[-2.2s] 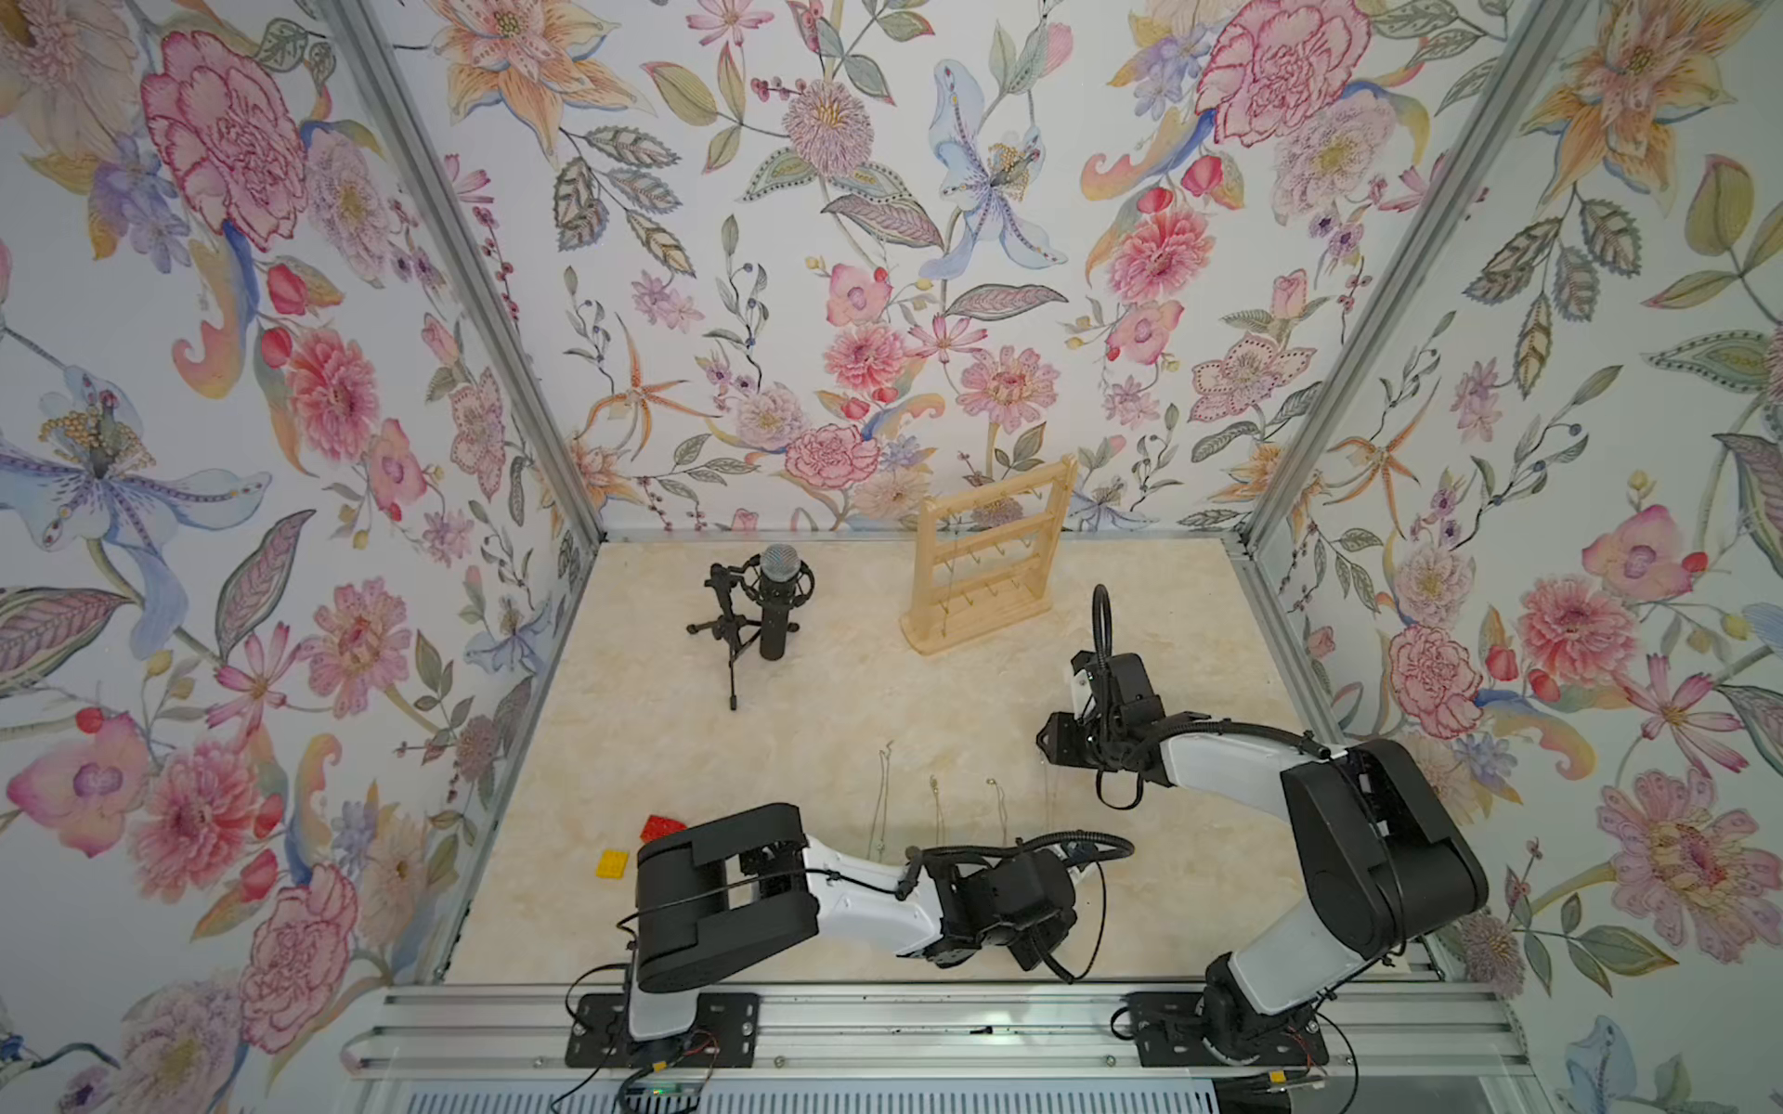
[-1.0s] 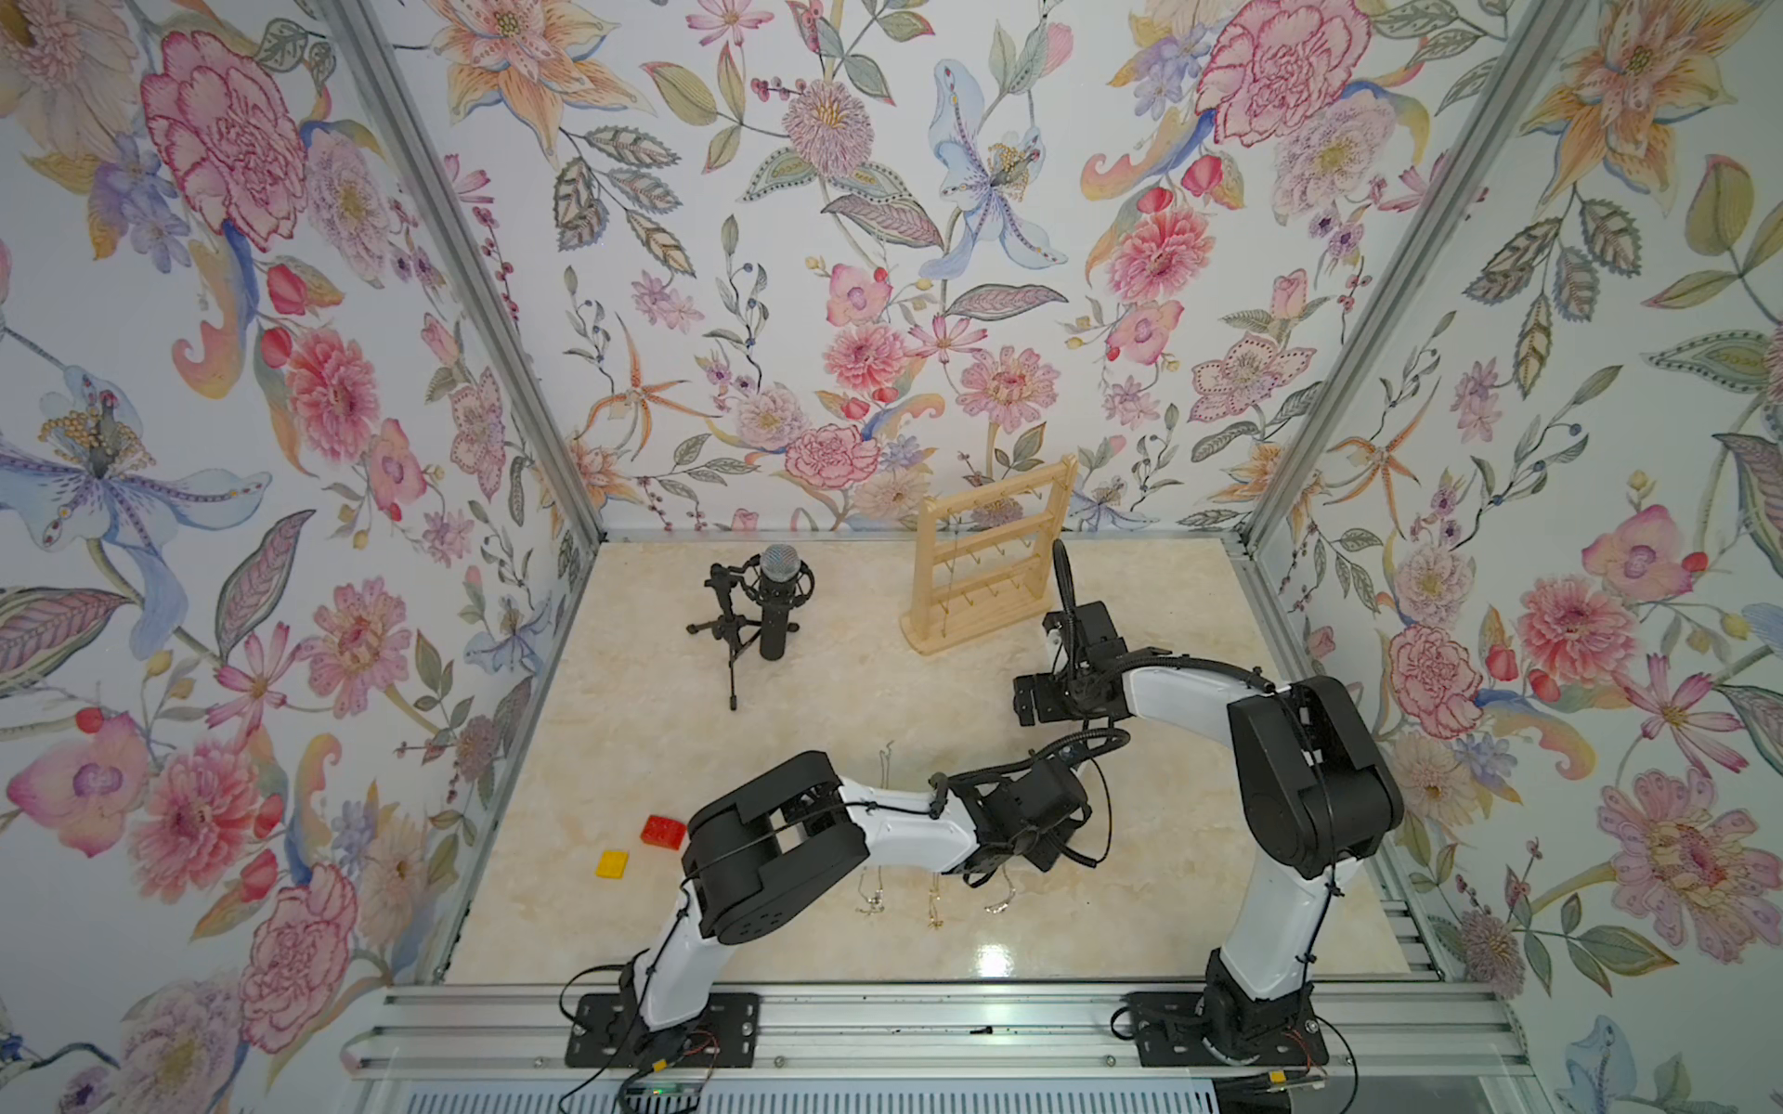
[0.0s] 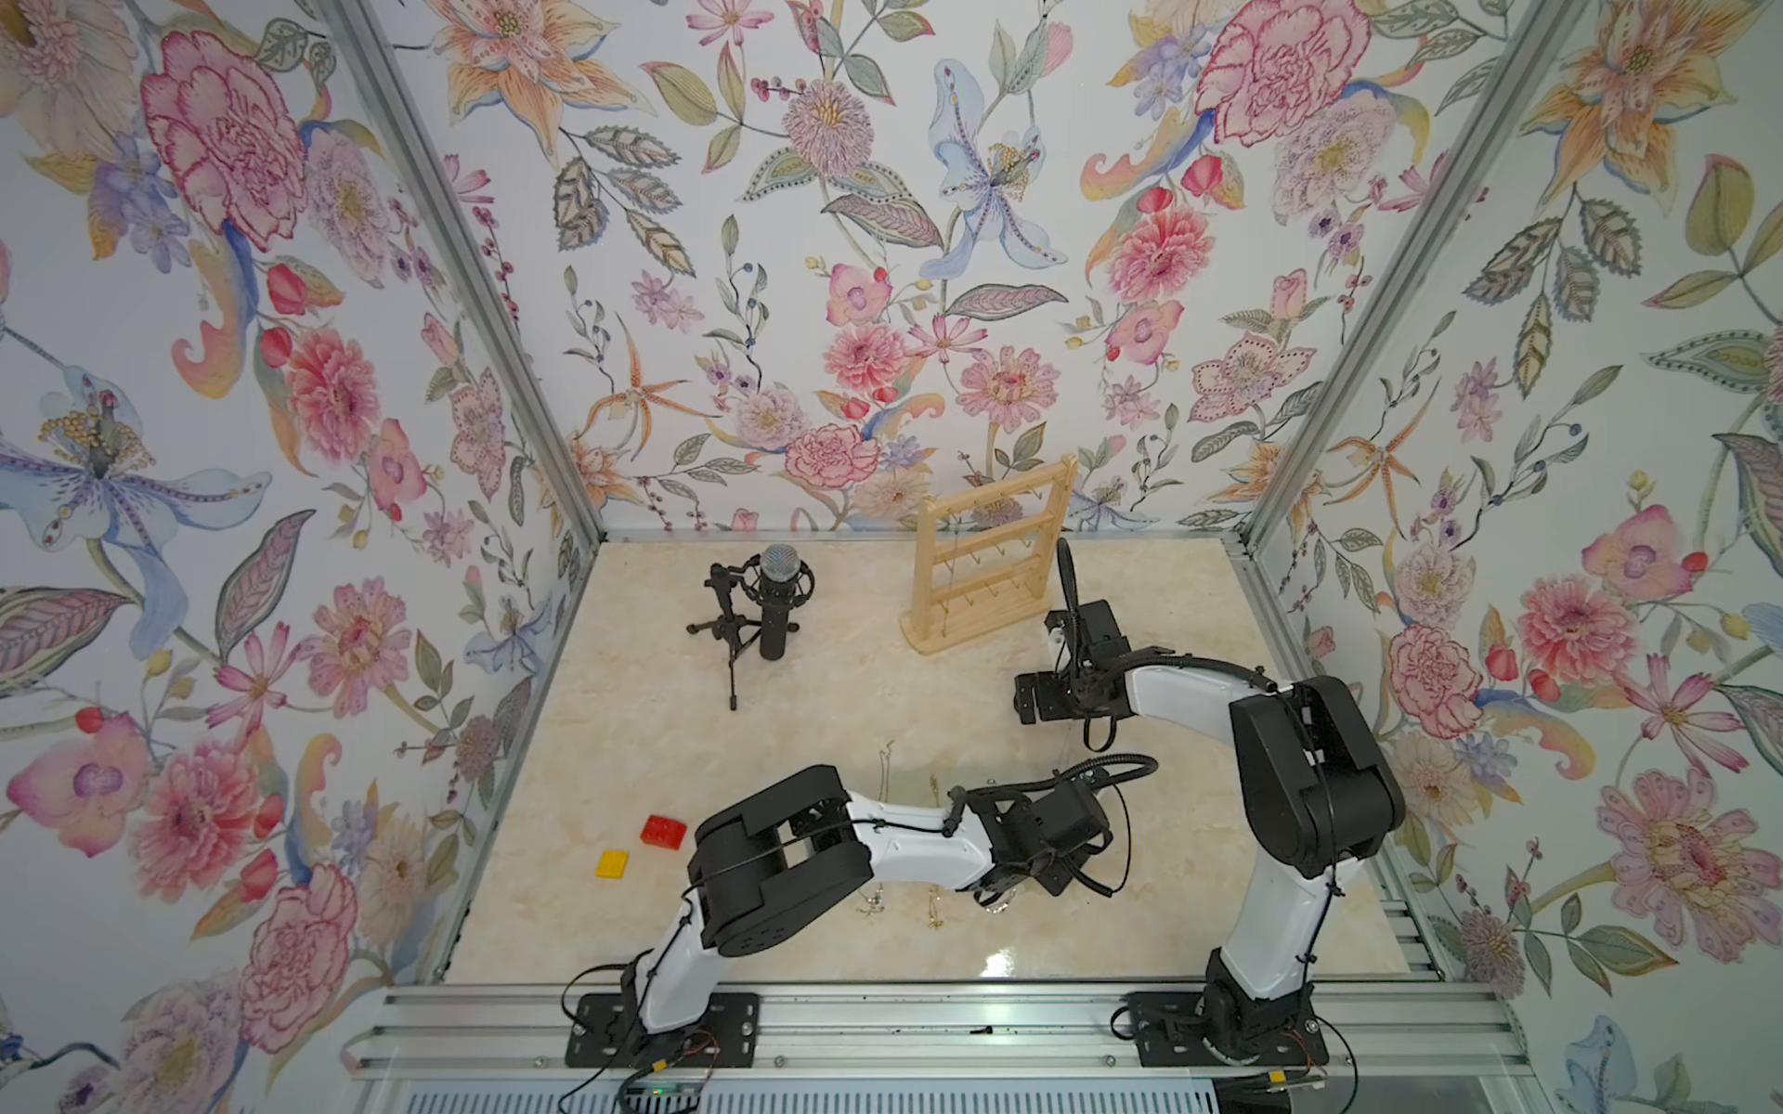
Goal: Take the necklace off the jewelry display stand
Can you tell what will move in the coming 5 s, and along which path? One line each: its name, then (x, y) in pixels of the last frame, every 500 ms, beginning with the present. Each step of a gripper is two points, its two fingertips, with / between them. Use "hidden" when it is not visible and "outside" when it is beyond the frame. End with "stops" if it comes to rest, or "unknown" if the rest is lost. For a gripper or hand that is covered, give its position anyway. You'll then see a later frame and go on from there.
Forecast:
robot's left gripper: (1050, 904)/(1058, 914) (1054, 910)/(1056, 913) (1048, 901)/(1055, 911) (1057, 780)/(1077, 796) (1044, 803)/(1059, 815) (1044, 812)/(1056, 822) (1056, 837)/(1066, 845) (1064, 847)/(1071, 854) (1068, 867)/(1074, 872) stops

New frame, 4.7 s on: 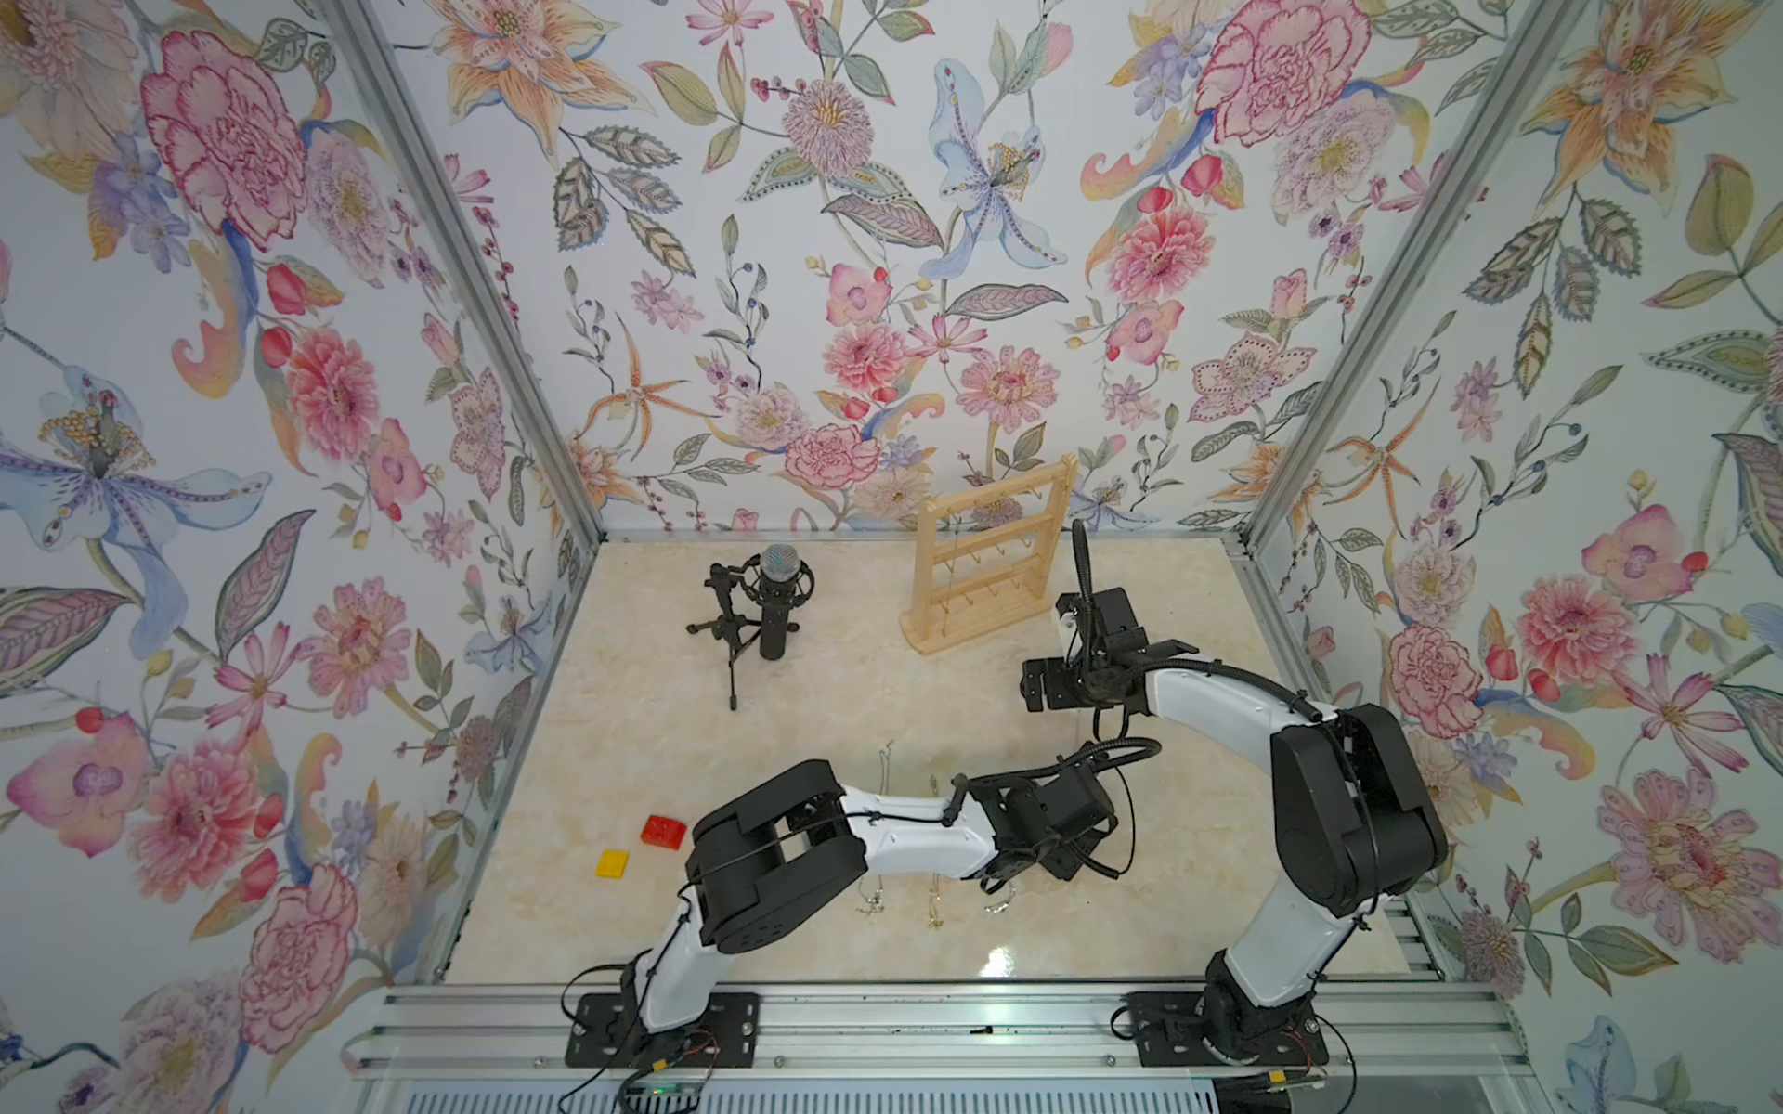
robot's left gripper: (1067, 875)/(1071, 878) (1061, 875)/(1072, 885) (1036, 811)/(1079, 848) (1059, 789)/(1088, 812) (1076, 802)/(1085, 809) (1072, 829)/(1074, 830) (1080, 858)/(1081, 860) (1082, 874)/(1083, 875) (1063, 891)/(1064, 892) (1057, 904)/(1062, 909) (1034, 881)/(1052, 900)
robot's right gripper: (1022, 697)/(1082, 692) (1024, 686)/(1085, 680) (1023, 689)/(1084, 683) (1022, 691)/(1082, 686) (1022, 690)/(1081, 687) (1020, 690)/(1080, 688) (1019, 691)/(1077, 690) (1024, 688)/(1083, 688) (1047, 673)/(1107, 680) (1060, 657)/(1120, 667) (1065, 662)/(1124, 671)

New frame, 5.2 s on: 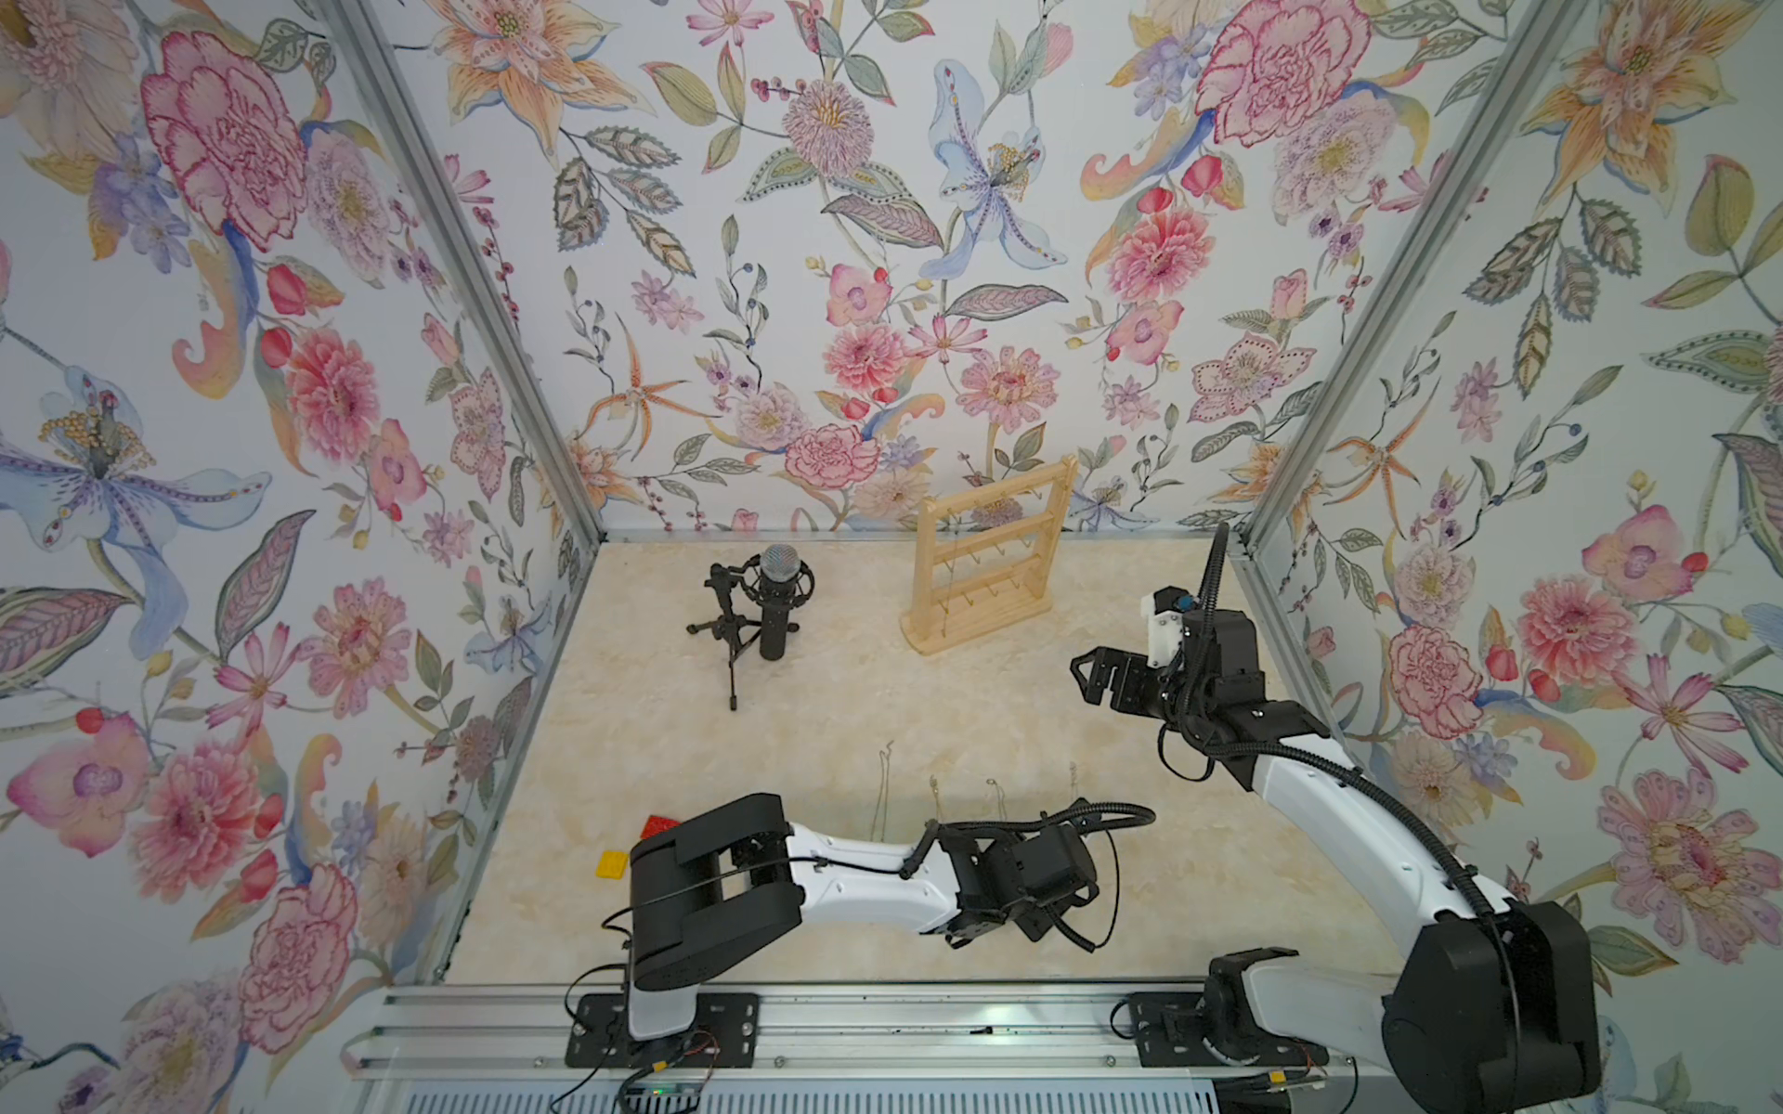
robot's left gripper: (1034, 863)/(1059, 891) (1007, 767)/(1073, 824) (846, 682)/(927, 722) (738, 680)/(815, 703) (746, 698)/(817, 720) (753, 695)/(822, 717) stops
robot's right gripper: (1073, 665)/(1132, 676) (1080, 667)/(1123, 672) (1045, 644)/(1058, 638) (991, 594)/(1001, 591) (972, 546)/(982, 545) (956, 537)/(965, 535) stops

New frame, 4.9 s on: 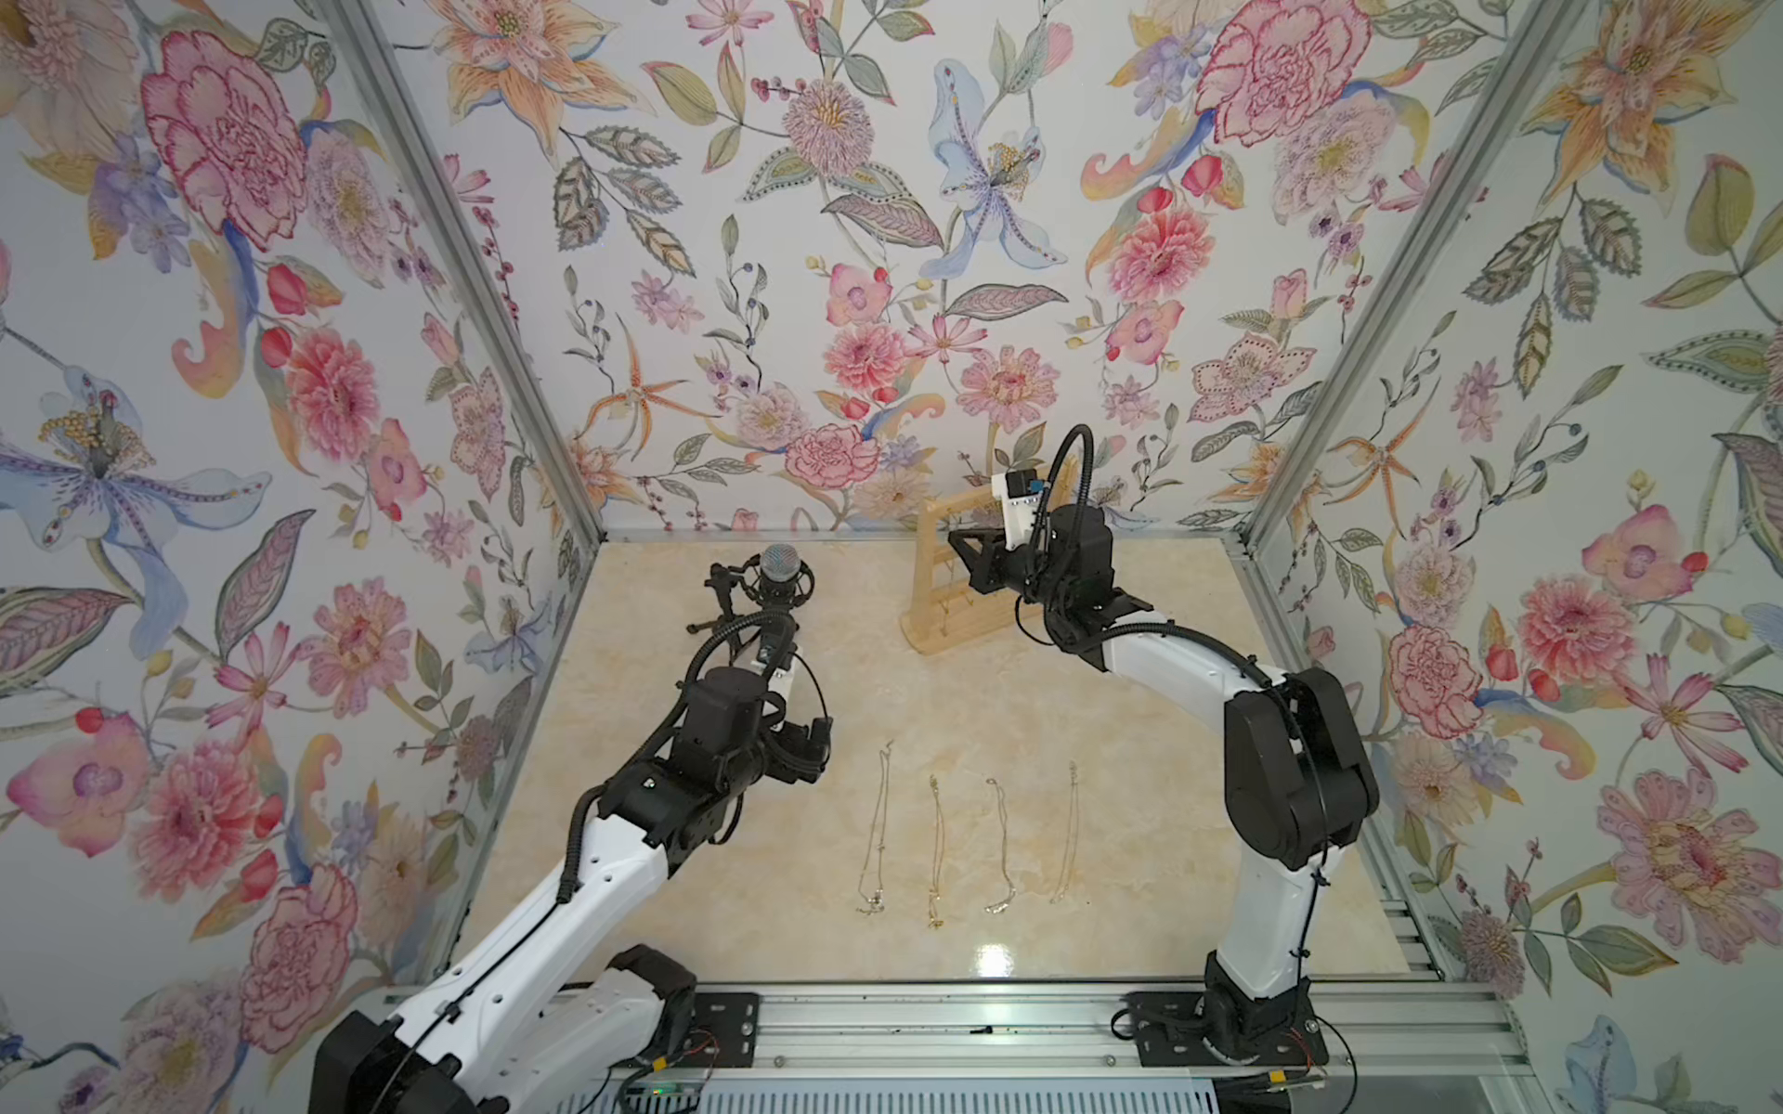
thin necklace with small pendant: (947, 568) (947, 568) (948, 568) (950, 568) (952, 566) (959, 561) (973, 556) (962, 551) (957, 553) (976, 569) (1020, 590)
robot's right gripper: (949, 535)/(953, 534) (951, 534)/(952, 534) (953, 529)/(954, 528) (956, 523)/(957, 522) (958, 514)/(959, 513) (966, 502)/(968, 501) (989, 501)/(991, 500) (967, 483)/(968, 483) (960, 480)/(961, 480) (975, 500)/(977, 499) (1031, 525)/(1033, 525)

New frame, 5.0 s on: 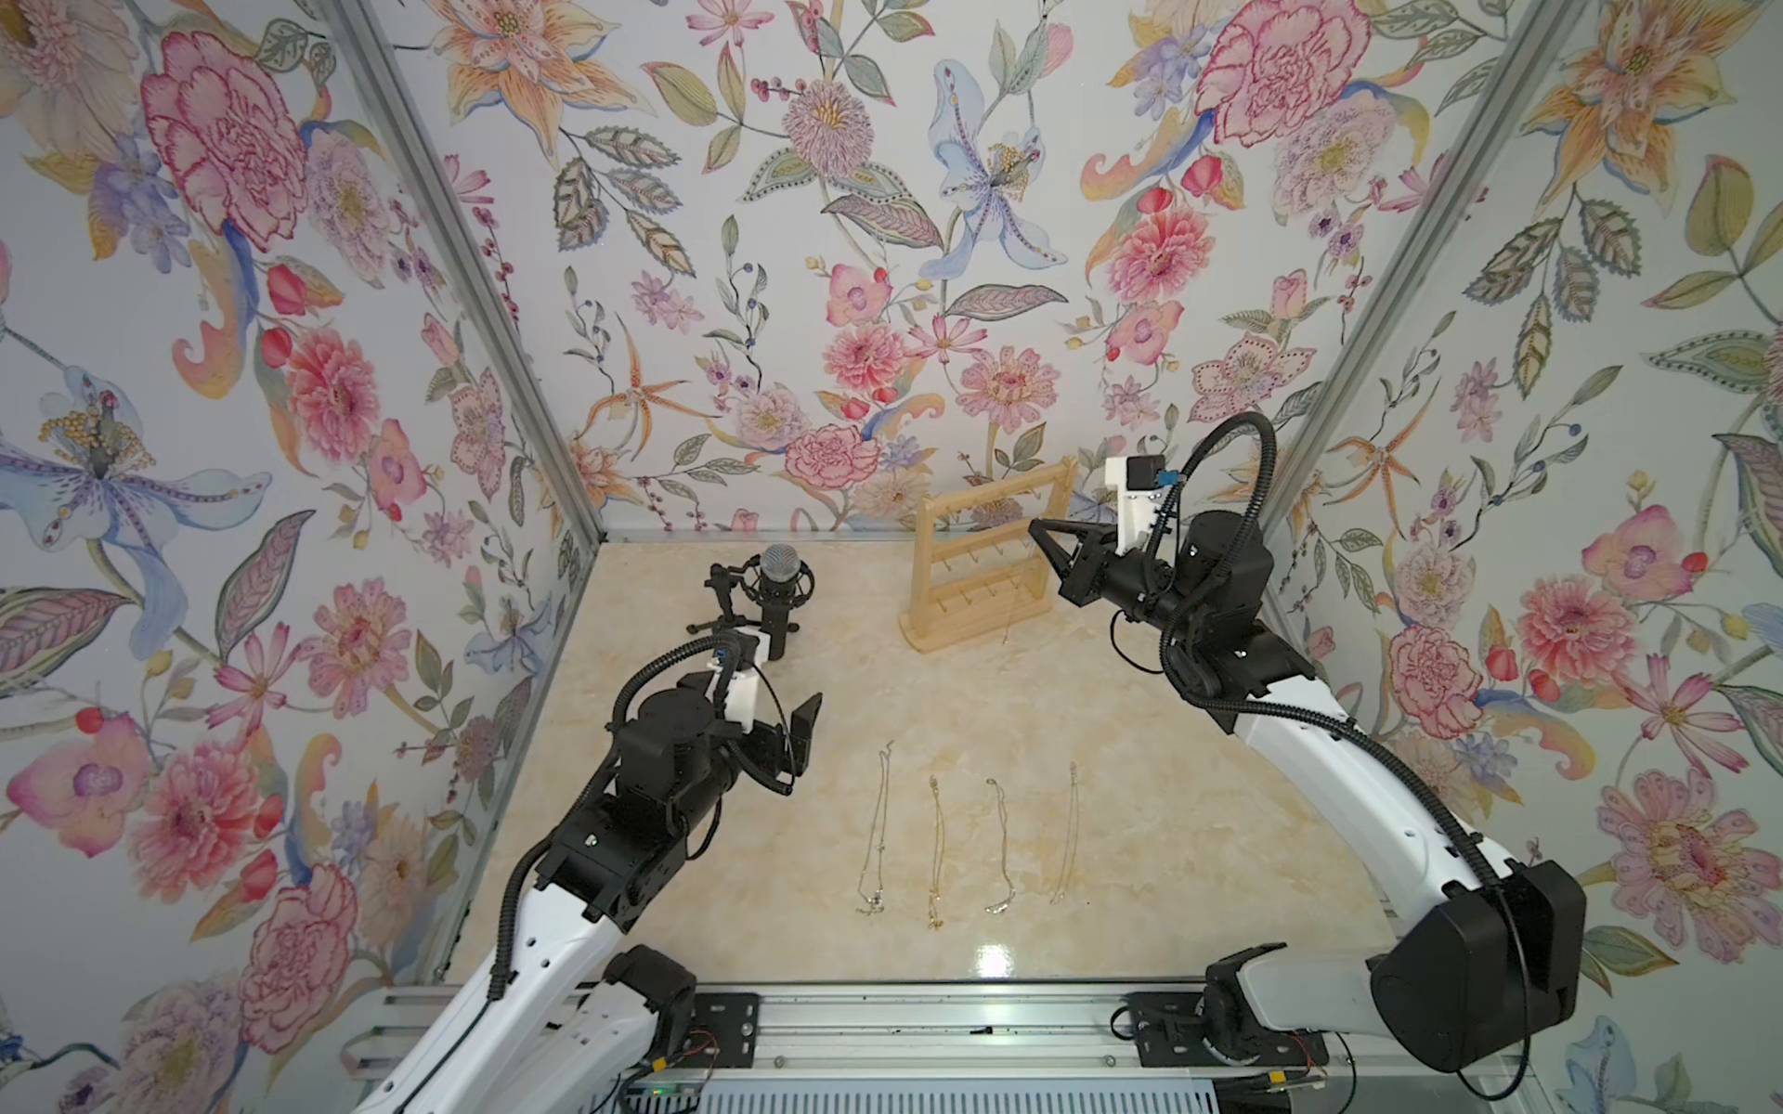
thin necklace with small pendant: (1020, 590) (1067, 643) (1085, 697) (1098, 741) (1098, 752) (1101, 753) (1104, 752) (1107, 752) (1111, 751) stops
robot's left gripper: (744, 671)/(821, 699) (839, 630)/(911, 677) (946, 614)/(1009, 672) (1051, 635)/(1089, 703) (1093, 679)/(1112, 743) (1124, 698)/(1137, 741) (1119, 725)/(1128, 753) (1123, 751)/(1130, 773) (1117, 772)/(1124, 791) (1113, 782)/(1120, 800) (1115, 788)/(1118, 796)
robot's right gripper: (1031, 525)/(1033, 525) (1087, 579)/(1088, 579) (1109, 642)/(1110, 641) (1119, 685)/(1120, 685) (1122, 693)/(1123, 692) (1121, 695)/(1122, 695) (1126, 694)/(1127, 694) (1129, 694)/(1130, 693) stops

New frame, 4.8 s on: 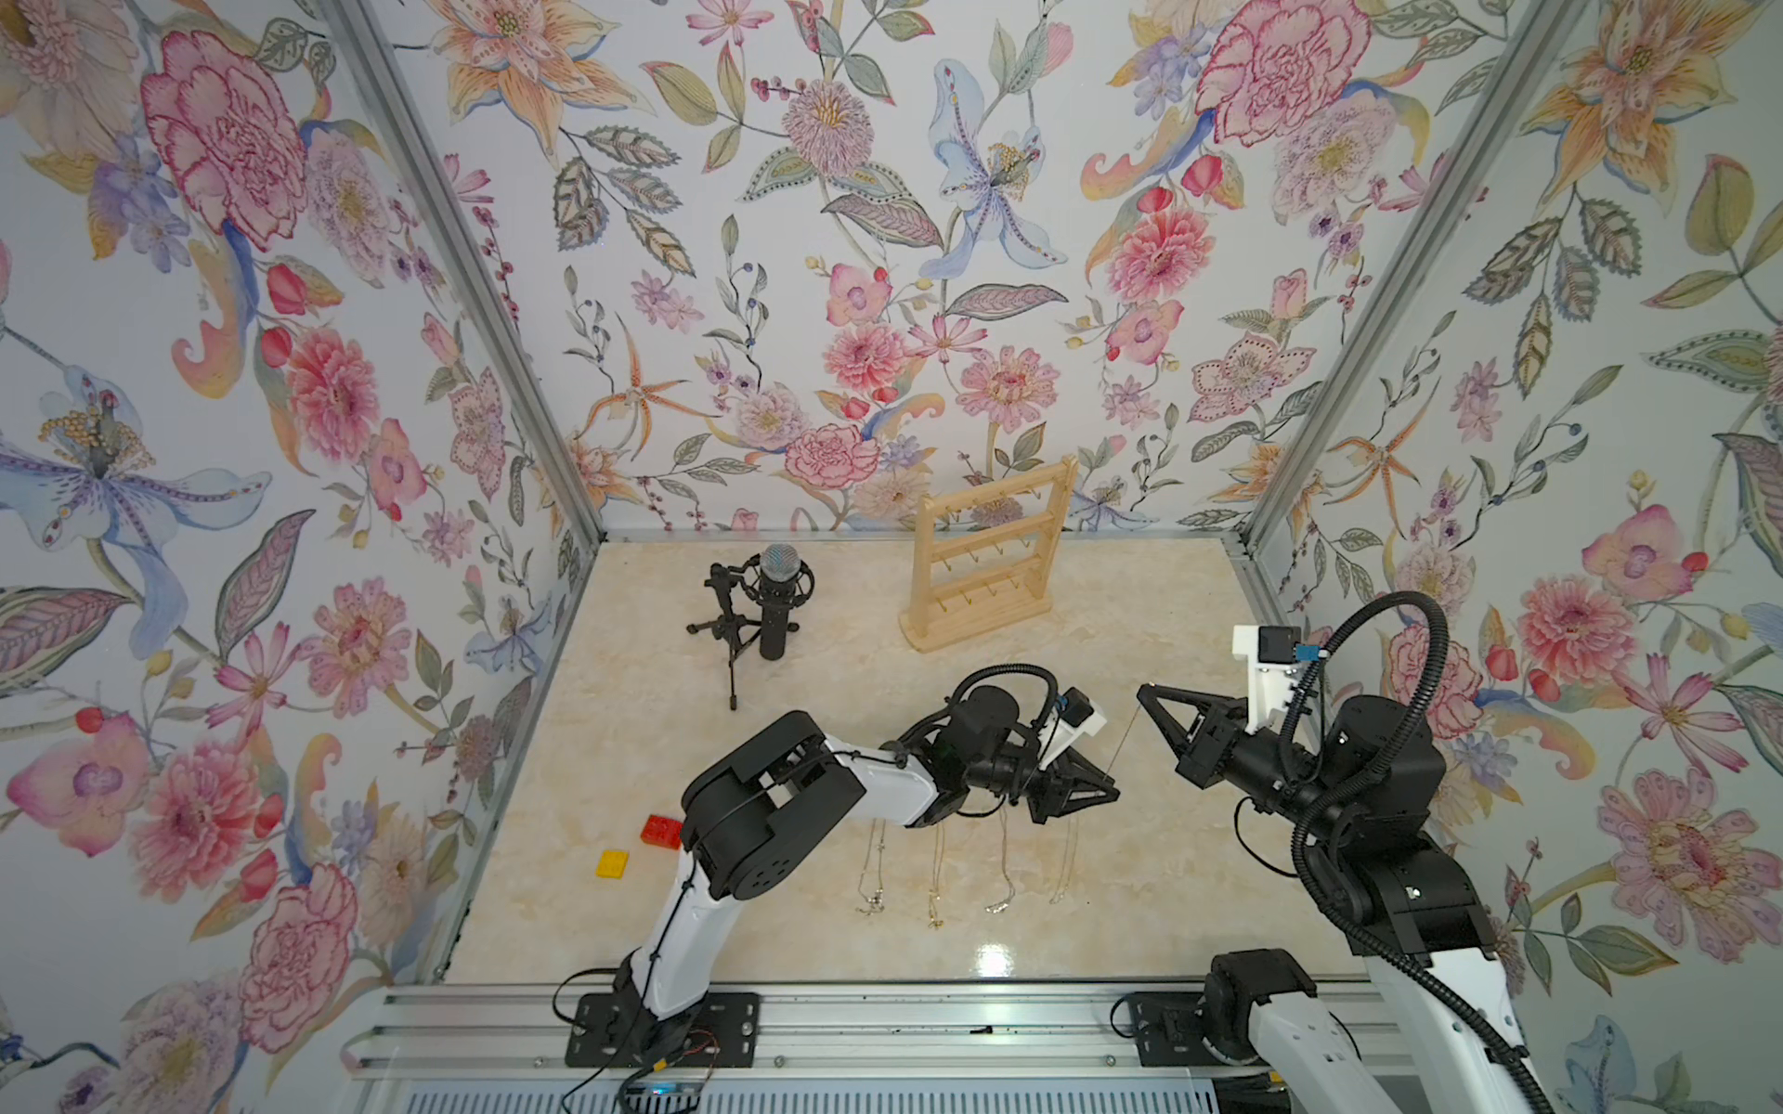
thin necklace with small pendant: (1117, 746) (1131, 749) (1153, 769) (1156, 787) (1158, 804) (1152, 815) (1146, 822) (1140, 827) (1131, 830) stops
robot's left gripper: (1114, 786)/(1118, 797) (1117, 807)/(1119, 811) (1142, 840)/(1142, 842) (1163, 870)/(1164, 872) (1151, 887)/(1152, 889) (1153, 884)/(1154, 886) (1146, 875)/(1147, 877) stops
robot's right gripper: (1140, 690)/(1142, 689) (1153, 695)/(1154, 695) (1174, 708)/(1176, 708) (1188, 725)/(1190, 726) (1173, 731)/(1175, 732) (1163, 720)/(1165, 720) (1167, 723)/(1170, 724) (1153, 727)/(1155, 728) (1136, 735)/(1138, 736) (1124, 742)/(1126, 743) (1117, 747)/(1119, 748)

